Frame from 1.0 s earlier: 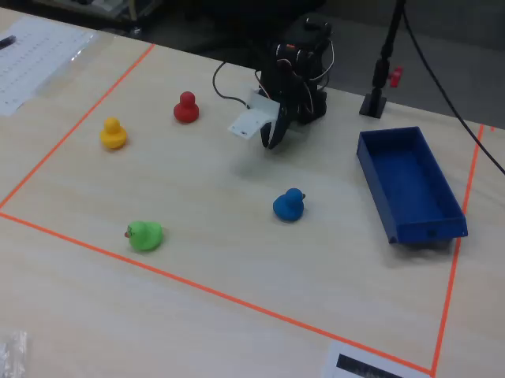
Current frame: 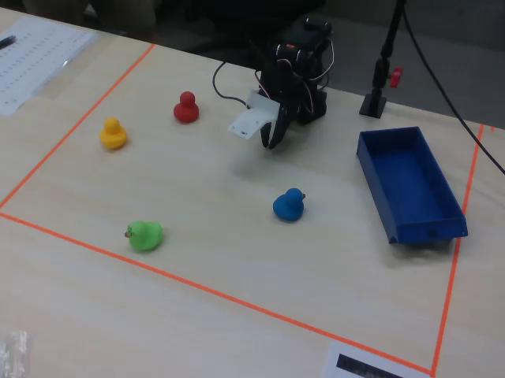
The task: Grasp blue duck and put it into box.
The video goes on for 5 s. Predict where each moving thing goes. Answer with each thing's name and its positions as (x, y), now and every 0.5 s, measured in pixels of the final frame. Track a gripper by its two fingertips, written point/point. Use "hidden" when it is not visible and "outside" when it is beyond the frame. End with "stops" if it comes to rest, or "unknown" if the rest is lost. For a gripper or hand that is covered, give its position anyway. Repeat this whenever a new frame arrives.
blue rubber duck: (289, 206) (289, 206) (289, 206) (289, 206) (289, 206) (289, 206) (289, 206) (289, 206) (288, 206) (340, 141) hidden
black robot gripper: (266, 147)/(271, 149) (266, 147)/(271, 149) (266, 147)/(271, 149) (266, 146)/(272, 149) (265, 145)/(273, 149) (265, 158)/(285, 168) (267, 183)/(297, 197) (278, 196)/(308, 211) (282, 199)/(297, 211) (332, 135)/(348, 146) (402, 145)/(418, 154)

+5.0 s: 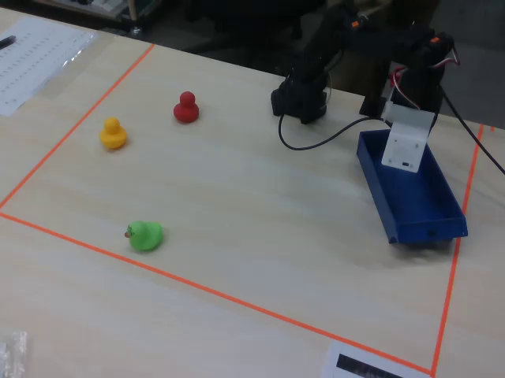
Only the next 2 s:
black robot gripper: (402, 145)/(418, 154) (372, 140)/(402, 151) (286, 153)/(297, 155) (268, 151)/(273, 152) (269, 148)/(274, 150)

